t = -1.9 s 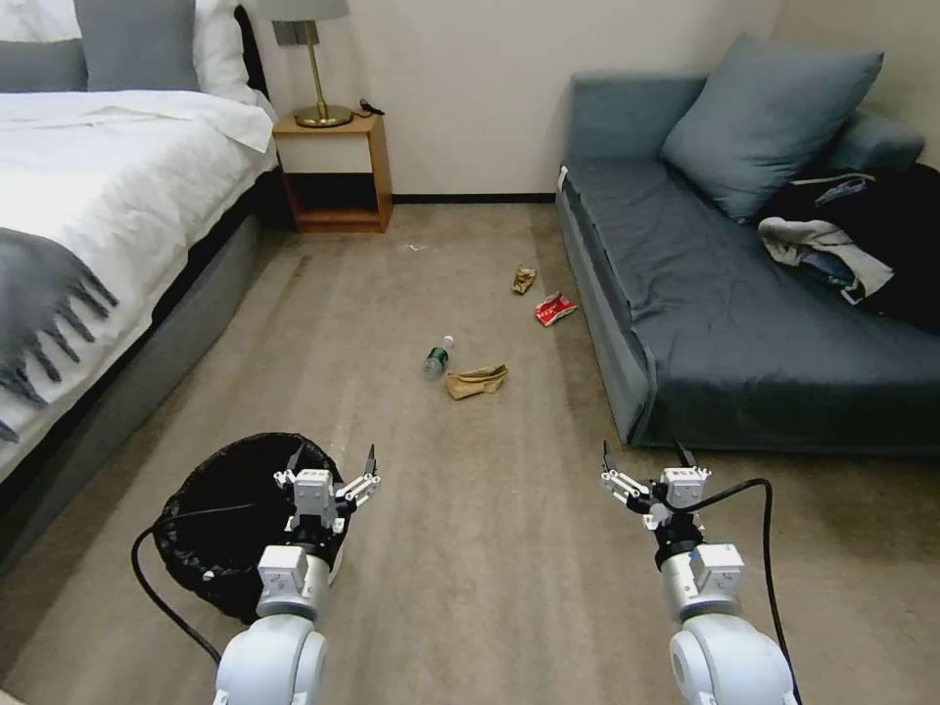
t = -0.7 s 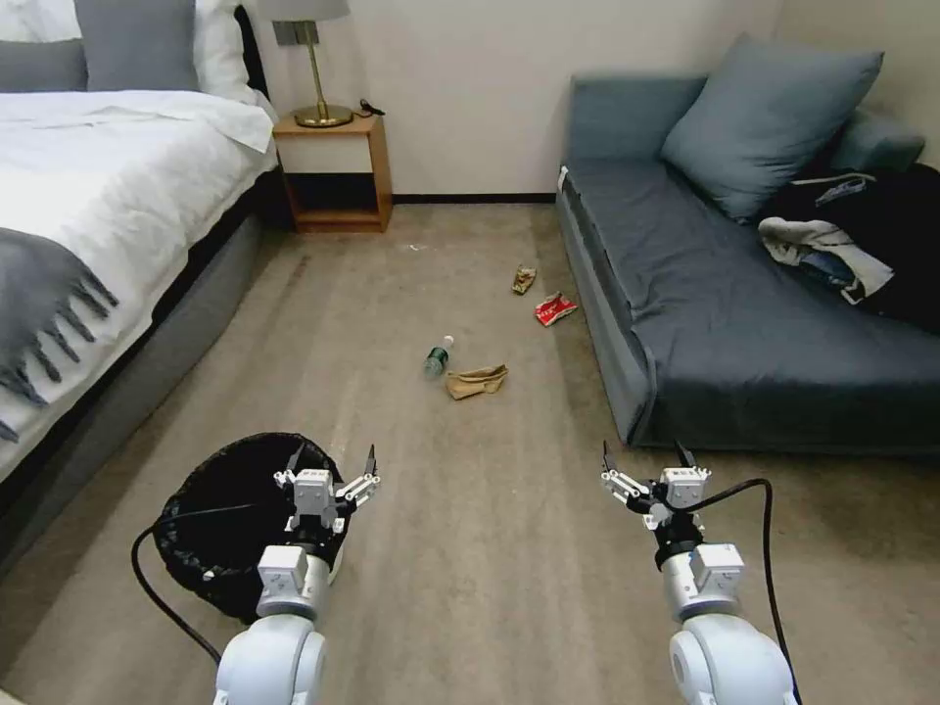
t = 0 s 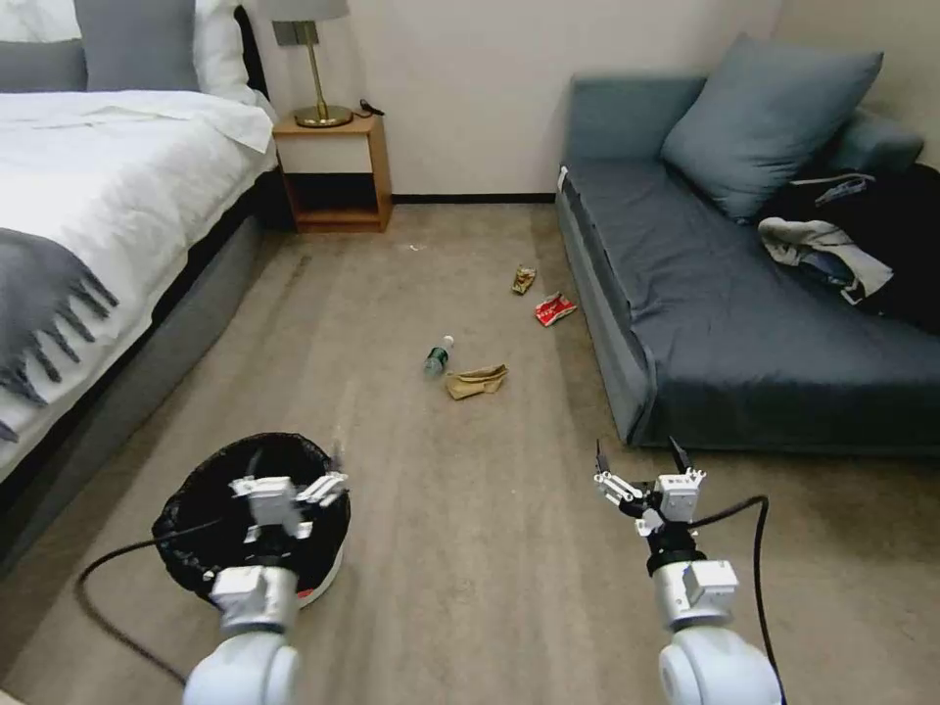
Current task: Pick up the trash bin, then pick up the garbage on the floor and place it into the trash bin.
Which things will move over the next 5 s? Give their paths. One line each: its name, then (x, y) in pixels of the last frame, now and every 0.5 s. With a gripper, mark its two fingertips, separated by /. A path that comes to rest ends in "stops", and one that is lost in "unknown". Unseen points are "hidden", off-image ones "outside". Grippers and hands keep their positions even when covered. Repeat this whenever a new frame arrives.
crumpled brown paper bag: (476, 382) (476, 382) (476, 382) (476, 382) (476, 382) (476, 382) (476, 382) (476, 382) (476, 382) (476, 382) (474, 410)
plastic bottle with green label: (438, 358) (438, 358) (438, 358) (438, 358) (438, 358) (438, 358) (438, 358) (438, 358) (438, 358) (438, 358) (434, 383)
red and white snack bag: (554, 308) (554, 308) (554, 308) (554, 308) (554, 308) (554, 308) (554, 308) (554, 308) (554, 308) (554, 308) (557, 327)
robot's left gripper: (274, 446)/(344, 443) (131, 462)/(222, 444) (79, 489)/(169, 447) (47, 573)/(121, 504) (141, 555)/(198, 500) (156, 567)/(203, 521) (157, 560)/(175, 545) (145, 542)/(152, 538) (173, 507)/(179, 506) (189, 491)/(194, 491) (187, 493)/(192, 492)
robot's right gripper: (670, 439)/(600, 442) (657, 448)/(581, 451) (652, 423)/(573, 438) (650, 428)/(577, 443) (630, 433)/(564, 457) (631, 436)/(565, 460) (629, 438)/(562, 463) (626, 436)/(560, 460) (640, 419)/(571, 444) stops

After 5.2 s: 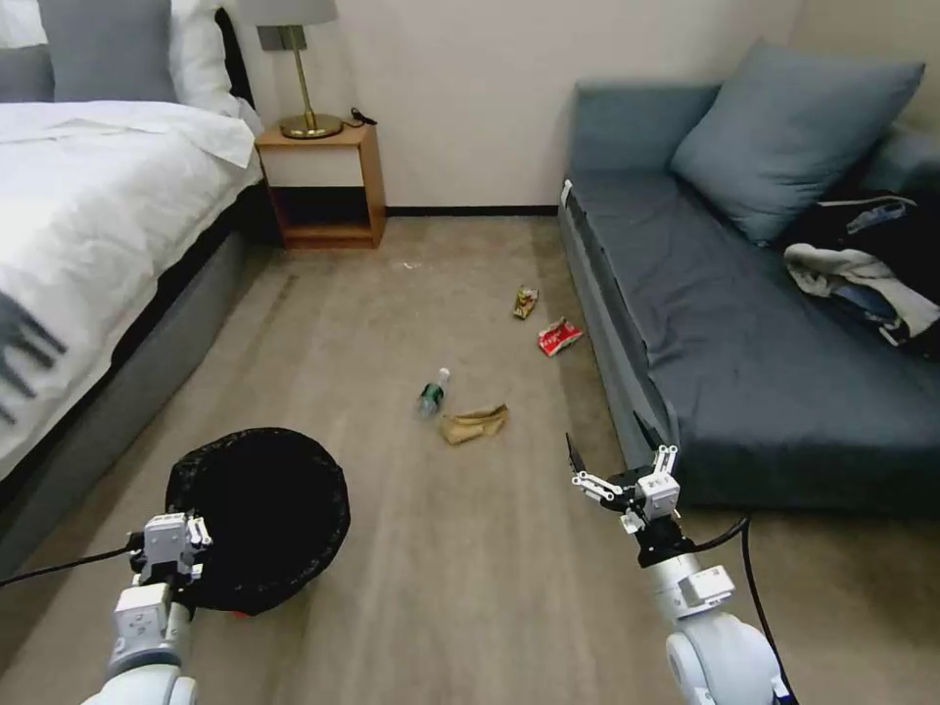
crumpled brown paper bag: (473, 424) (470, 504) (474, 566) (474, 568) (474, 568) (474, 568) (473, 555) (445, 503) (355, 451) (294, 468) (283, 501)
plastic bottle with green label: (432, 395) (425, 466) (421, 517) stops
red and white snack bag: (558, 336) (567, 388) (578, 425) stops
yellow snack wrapper: (526, 303) (529, 344) (535, 370) stops
robot's right gripper: (635, 416)/(568, 437) (630, 417)/(564, 440) (600, 431)/(544, 465) (537, 489)/(504, 535) (511, 531)/(490, 583) (502, 538)/(487, 572) (495, 548)/(492, 557) (490, 500)/(490, 500) (385, 460)/(385, 460) (317, 488)/(317, 488) (327, 490)/(317, 503)

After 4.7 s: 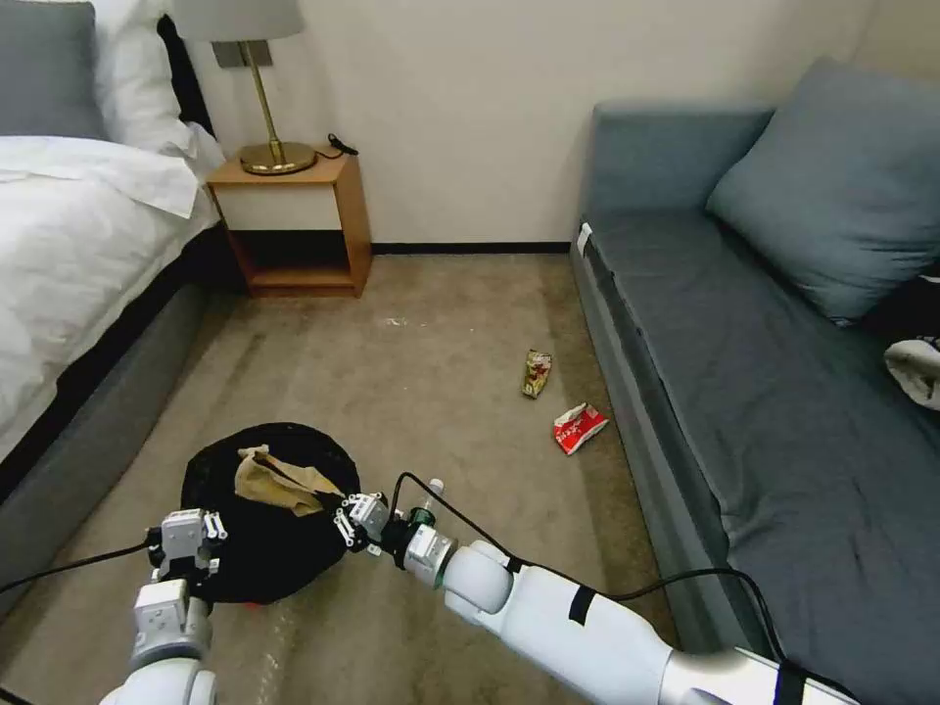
crumpled brown paper bag: (285, 482) (282, 514) (280, 535) (278, 536) (275, 538) (272, 539) (274, 538) stops
plastic bottle with green label: (420, 520) (420, 520) (420, 520) (420, 520) (419, 537) (416, 571) (413, 610) stops
red and white snack bag: (579, 427) (579, 427) (579, 427) (579, 427) (581, 438) (586, 460) (592, 486) stops
yellow snack wrapper: (536, 373) (536, 373) (536, 373) (536, 373) (538, 382) (540, 399) (544, 418) stops
robot's left gripper: (202, 488)/(207, 488) (202, 486)/(207, 485) (193, 487)/(198, 486) (190, 488)/(196, 487) (185, 488)/(191, 487) (181, 489)/(187, 488) (183, 488)/(189, 488) (185, 491)/(190, 490) stops
robot's right gripper: (316, 495)/(316, 495) (339, 471)/(320, 497) (487, 396)/(439, 434) (659, 422)/(590, 432) (668, 449)/(598, 457) (639, 442)/(571, 456) (604, 433)/(543, 455) (533, 481)/(482, 502) (464, 542)/(413, 564) (447, 572)/(396, 594) (432, 596)/(393, 614)

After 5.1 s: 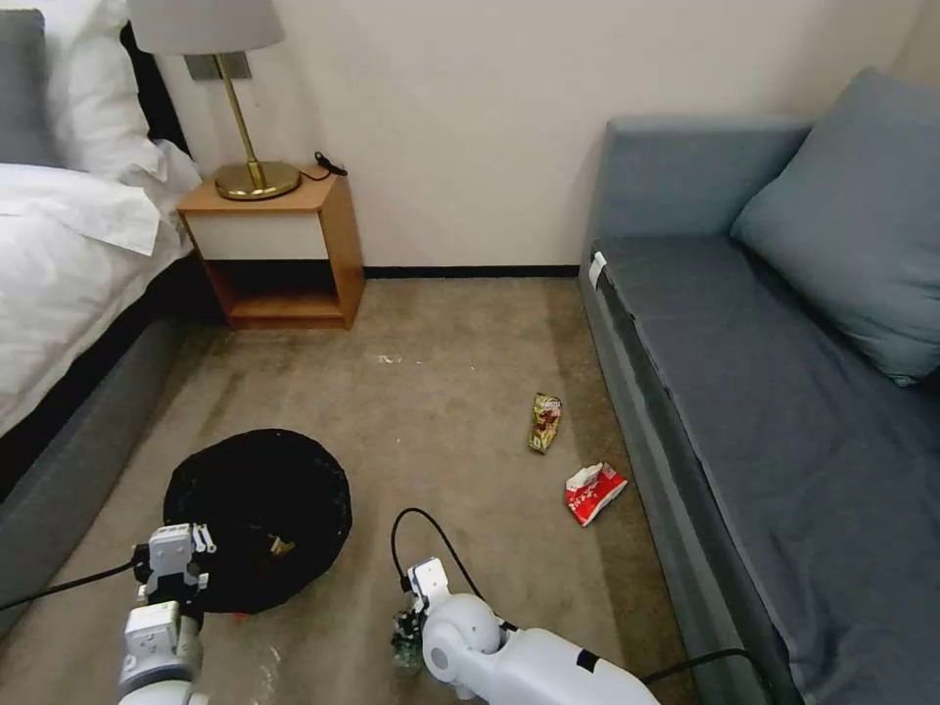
plastic bottle with green label: (414, 617) (424, 568) (395, 508) (342, 483) (291, 486) (291, 500) stops
red and white snack bag: (593, 492) (593, 492) (593, 492) (593, 492) (593, 492) (593, 492) (593, 492) (593, 492) (593, 492) (595, 496) (607, 550)
yellow snack wrapper: (545, 422) (545, 422) (545, 422) (545, 422) (545, 422) (545, 422) (545, 422) (545, 422) (545, 422) (546, 426) (554, 466)
robot's right gripper: (433, 598)/(399, 615) (428, 588)/(418, 593) (419, 474)/(414, 476) (322, 473)/(317, 477) (289, 478)/(280, 485) (309, 468)/(270, 497) (424, 383)/(371, 415) (612, 395)/(549, 415) (687, 431)/(615, 443) (665, 430)/(594, 444) (658, 425)/(588, 441)

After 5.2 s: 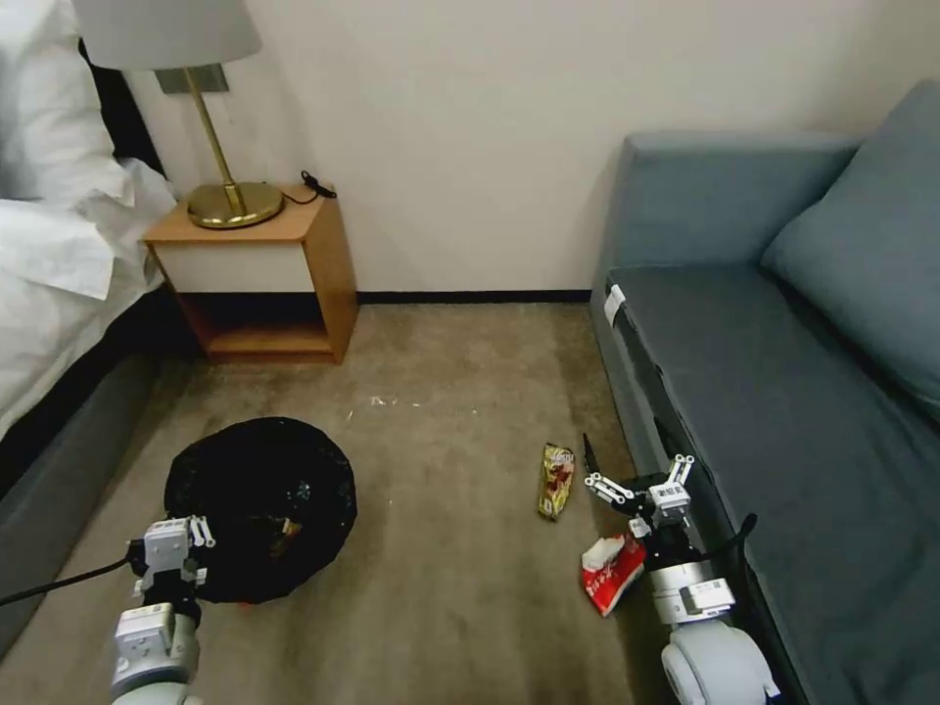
red and white snack bag: (613, 571) (613, 574) (613, 574) (613, 574) (613, 572) (613, 563) (590, 548) (472, 511) (354, 474) (298, 480) (278, 500)
robot's right gripper: (657, 424)/(587, 439) (615, 430)/(552, 443) (599, 504)/(543, 502) (621, 550)/(566, 540) (625, 565)/(572, 551) (614, 562)/(590, 557) (606, 545)/(606, 545) (473, 467)/(472, 467) (351, 469)/(351, 469) (305, 496)/(305, 496) (297, 506)/(296, 507)

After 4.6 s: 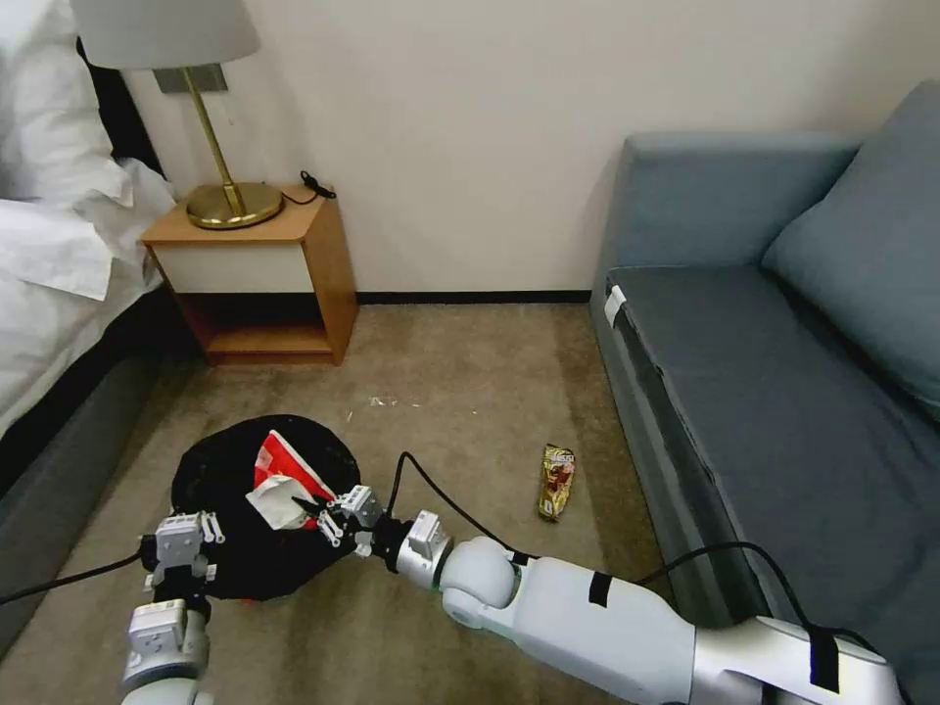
red and white snack bag: (289, 483) (275, 504) (261, 525) (253, 537) stops
yellow snack wrapper: (557, 482) (557, 482) (557, 482) (557, 482) (557, 482) (557, 482) (559, 498) (562, 515) stops
robot's right gripper: (299, 498)/(298, 498) (300, 499)/(295, 507) (323, 464)/(293, 498) (493, 353)/(437, 381) (630, 407)/(559, 428) (654, 420)/(582, 434) (640, 427)/(569, 442) (603, 422)/(537, 441) (566, 476)/(517, 494) (564, 523)/(520, 544) (568, 532)/(541, 546)

